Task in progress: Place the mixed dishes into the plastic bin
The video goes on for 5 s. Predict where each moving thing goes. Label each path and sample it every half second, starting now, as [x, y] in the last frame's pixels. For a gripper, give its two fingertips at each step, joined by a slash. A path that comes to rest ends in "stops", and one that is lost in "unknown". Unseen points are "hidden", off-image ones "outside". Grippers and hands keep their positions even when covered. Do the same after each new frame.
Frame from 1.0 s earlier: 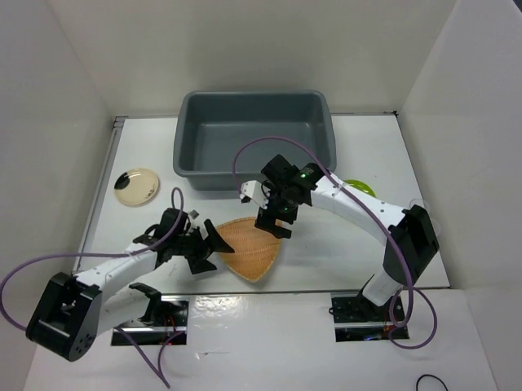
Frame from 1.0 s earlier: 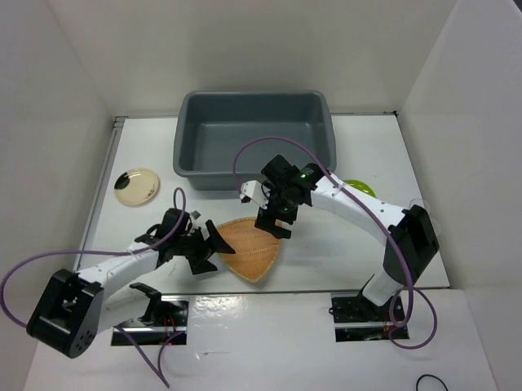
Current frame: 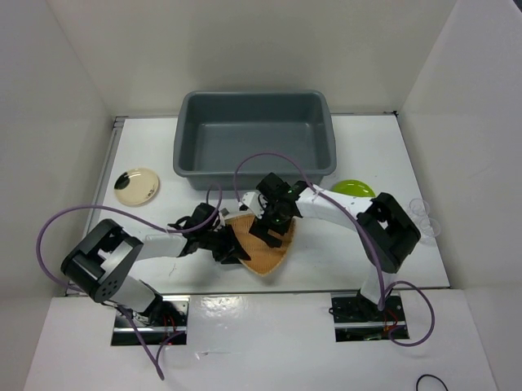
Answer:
orange triangular wicker tray: [262, 242] [272, 245] [279, 239] [273, 153] [270, 120] [272, 137] [274, 146] stops
robot's left gripper: [245, 262]/[249, 259] [253, 258]/[254, 258] [253, 255]/[254, 255] [265, 158]/[266, 157] [256, 134]/[257, 133] [261, 157]/[261, 156] [254, 171]/[266, 158] [202, 115]/[222, 100] [136, 192]/[143, 167] [129, 208]/[127, 181] [136, 213]/[133, 188]
robot's right gripper: [271, 246]/[279, 224] [271, 247]/[279, 229] [302, 198]/[318, 179] [348, 192]/[380, 181] [369, 203]/[404, 200] [370, 204]/[404, 202] [367, 205]/[400, 202] [365, 206]/[398, 202] [362, 207]/[394, 201] stops

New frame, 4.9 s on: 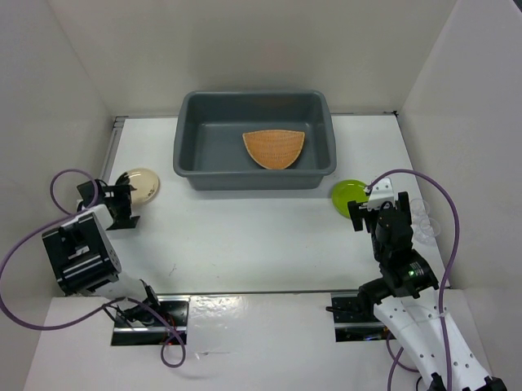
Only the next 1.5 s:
cream plate with black patch: [136, 187] [137, 181] [132, 169] [120, 120]
robot's left gripper: [136, 216]/[134, 190] [138, 200]/[136, 182] [139, 190]/[139, 190] [117, 142]/[117, 142]

